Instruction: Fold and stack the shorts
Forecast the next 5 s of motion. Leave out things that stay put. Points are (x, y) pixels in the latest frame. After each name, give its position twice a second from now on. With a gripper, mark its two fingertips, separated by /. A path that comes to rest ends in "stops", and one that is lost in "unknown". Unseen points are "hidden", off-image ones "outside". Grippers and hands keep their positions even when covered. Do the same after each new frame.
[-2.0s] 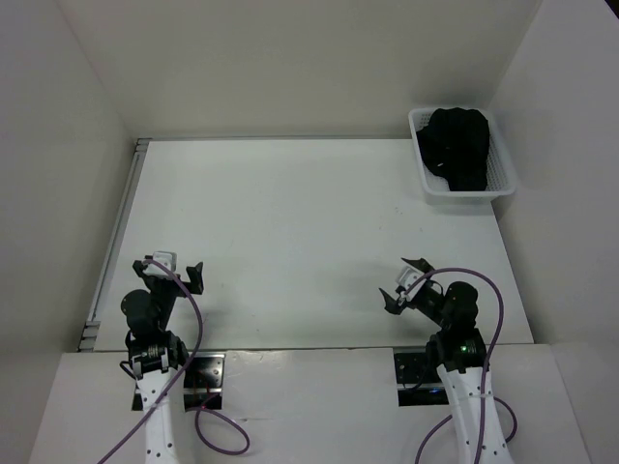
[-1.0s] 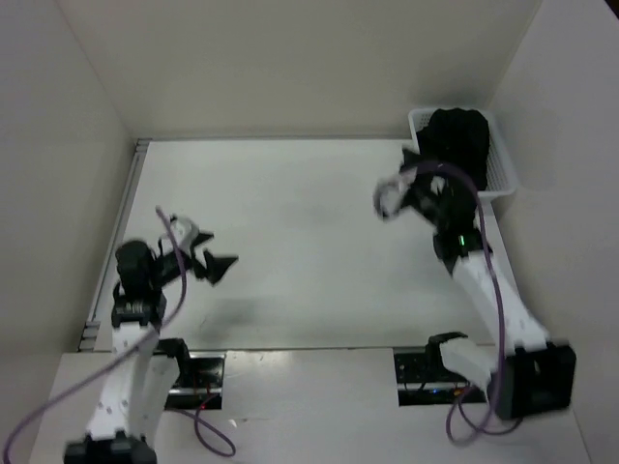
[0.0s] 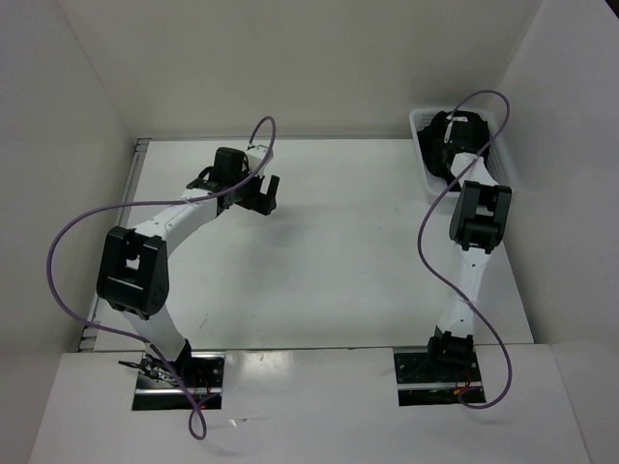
black shorts: (456, 148) (457, 143) (431, 110) (317, 159) (290, 214) (290, 217) (292, 216) (326, 229) (336, 233) (340, 230) (349, 172)
robot's left gripper: (251, 195)/(275, 205) (253, 191)/(278, 202) (233, 181)/(262, 193) (192, 178)/(225, 186) (200, 208)/(231, 216) (204, 223)/(233, 231) (205, 226)/(234, 234) (231, 224)/(257, 235) (277, 190)/(299, 204) (305, 215)/(305, 215) (242, 144)/(242, 144)
robot's right gripper: (439, 168)/(458, 168) (457, 155)/(457, 155) (427, 52)/(427, 52) (344, 79)/(344, 79) (349, 187)/(373, 178) (281, 182)/(298, 170) (294, 191)/(294, 191) (373, 193)/(373, 193) (375, 215)/(375, 215) (385, 205)/(385, 205) (420, 118)/(420, 118)

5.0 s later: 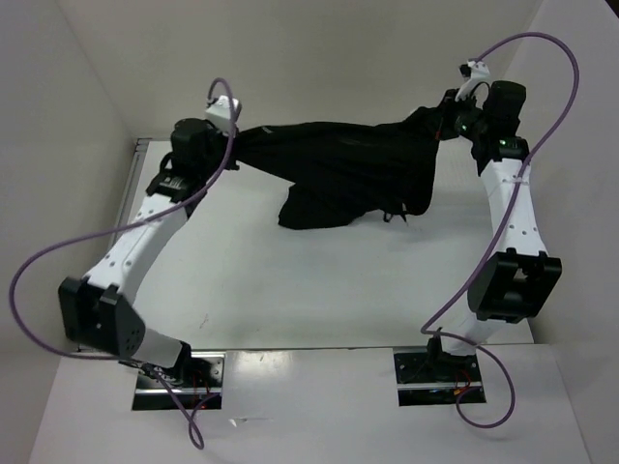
black shorts: (350, 168) (327, 231) (328, 236) (329, 237) (329, 237) (330, 238) (330, 238) (324, 216) (324, 178) (316, 225) (325, 246)
robot's left gripper: (241, 144)/(241, 144) (224, 237)/(248, 249) (244, 242)/(259, 250) (262, 215)/(280, 224) (273, 225)/(281, 230) (269, 220)/(286, 229) (278, 223)/(281, 225) (269, 225)/(269, 225) (205, 148)/(205, 148) (220, 245)/(220, 245) (216, 266)/(226, 267)
robot's right gripper: (420, 118)/(420, 118) (377, 216)/(377, 216) (385, 233)/(385, 233) (386, 237)/(386, 237) (386, 236)/(386, 236) (387, 236)/(387, 236) (387, 236)/(387, 236) (389, 219)/(389, 219) (384, 129)/(384, 129) (373, 235)/(374, 234) (381, 277)/(393, 258)

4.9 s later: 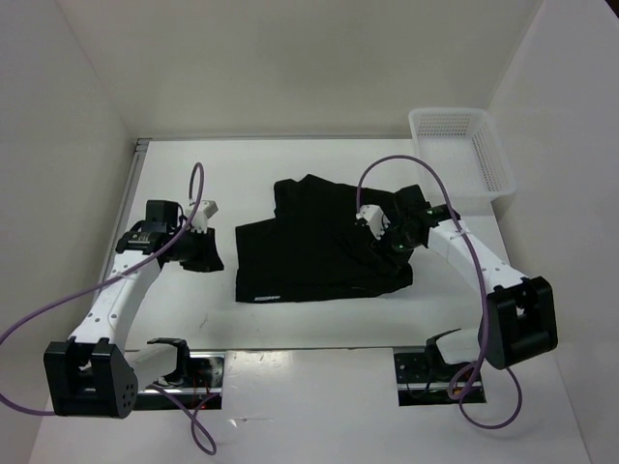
black shorts: (325, 246) (327, 246) (327, 246) (327, 246) (326, 246) (316, 230) (294, 207) (289, 202) (298, 213) stops
robot's left gripper: (218, 265)/(223, 266) (215, 233)/(233, 237) (259, 167)/(275, 173) (282, 177)/(296, 184) (287, 191)/(287, 191) (258, 146)/(258, 146) (212, 96)/(213, 96) (220, 236)/(237, 242) (242, 218)/(254, 222) (251, 219)/(251, 219) (249, 225)/(251, 226)
robot's right gripper: (379, 272)/(387, 259) (390, 265)/(406, 240) (374, 194)/(389, 186) (383, 203)/(405, 194) (391, 211)/(402, 206) (389, 164)/(389, 164) (347, 112)/(347, 112) (348, 235)/(348, 235) (353, 242)/(353, 242) stops

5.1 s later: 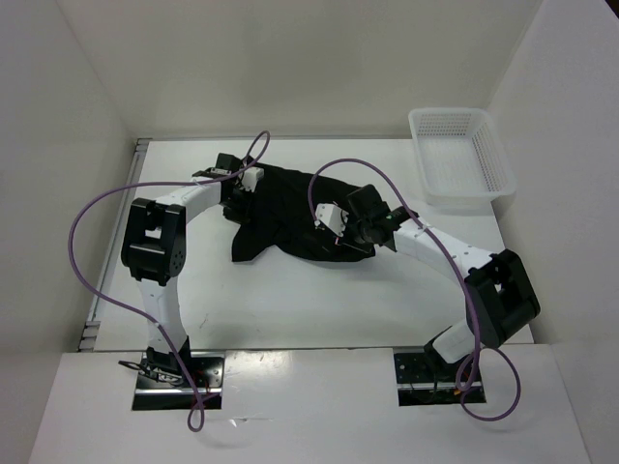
black shorts: (298, 213) (293, 198) (290, 211) (291, 232) (291, 232) (292, 232) (292, 232) (292, 230) (289, 221) (271, 162) (300, 240)
robot's left gripper: (250, 225)/(251, 226) (233, 187)/(233, 187) (205, 243)/(205, 243) (206, 254)/(218, 255) (226, 249)/(236, 251) (227, 247)/(237, 248) (235, 247)/(235, 247) (228, 233)/(228, 233) (214, 201)/(214, 201) (176, 150)/(176, 150) (198, 284)/(198, 284)
robot's right gripper: (353, 242)/(353, 242) (357, 197)/(357, 197) (359, 232)/(359, 232) (364, 257)/(364, 257) (365, 258)/(365, 258) (367, 259)/(367, 259) (367, 258)/(367, 258) (361, 248)/(361, 248) (353, 195)/(353, 195) (347, 167)/(347, 167) (355, 273)/(355, 273)

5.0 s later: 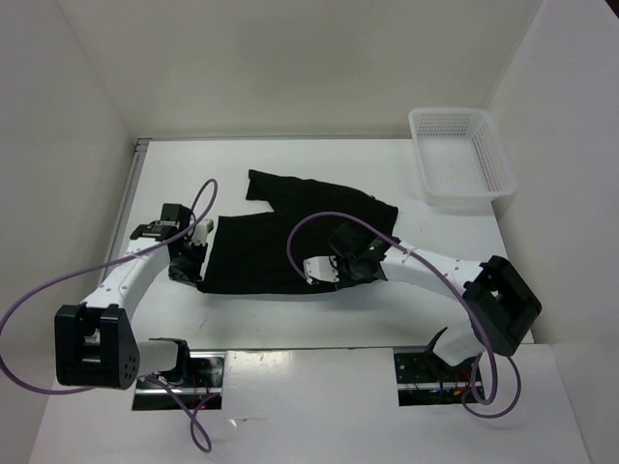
black shorts: (300, 240) (301, 247) (304, 265) (306, 266) (306, 266) (306, 266) (306, 266) (306, 266) (303, 271) (299, 280) (295, 289)
robot's left gripper: (198, 284)/(198, 284) (194, 294)/(194, 294) (193, 302)/(199, 303) (215, 269)/(221, 271) (232, 227)/(241, 230) (256, 183)/(269, 187) (255, 199)/(269, 203) (266, 198)/(266, 198) (262, 201)/(262, 201) (244, 267)/(245, 267) (229, 216)/(244, 220)
robot's right gripper: (355, 273)/(355, 273) (359, 288)/(359, 288) (371, 312)/(364, 294) (353, 289)/(353, 284) (350, 240)/(354, 232) (363, 212)/(371, 205) (370, 216)/(380, 209) (372, 223)/(383, 212) (376, 219)/(377, 218) (353, 217)/(353, 217) (353, 256)/(353, 256)

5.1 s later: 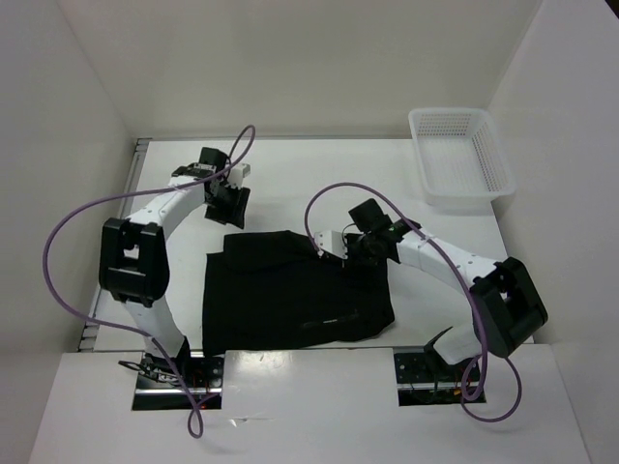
black shorts: (294, 292) (294, 291) (291, 282) (284, 265) (282, 276) (281, 282) (281, 282) (273, 264) (263, 242) stops
robot's left gripper: (228, 223)/(244, 227) (231, 237)/(244, 240) (240, 226)/(240, 226) (225, 179)/(225, 179) (222, 254)/(230, 256) (224, 226)/(233, 228) (222, 241)/(233, 243) (225, 228)/(225, 228) (215, 202)/(218, 203) (214, 235)/(226, 237) (216, 244)/(228, 247)
robot's right gripper: (353, 258)/(353, 258) (353, 258)/(353, 258) (349, 237)/(349, 237) (348, 204)/(348, 204) (338, 261)/(338, 261) (338, 260)/(338, 260) (338, 261)/(338, 261) (347, 249)/(347, 249) (346, 224)/(346, 224) (341, 263)/(340, 254) (337, 254)/(338, 235)

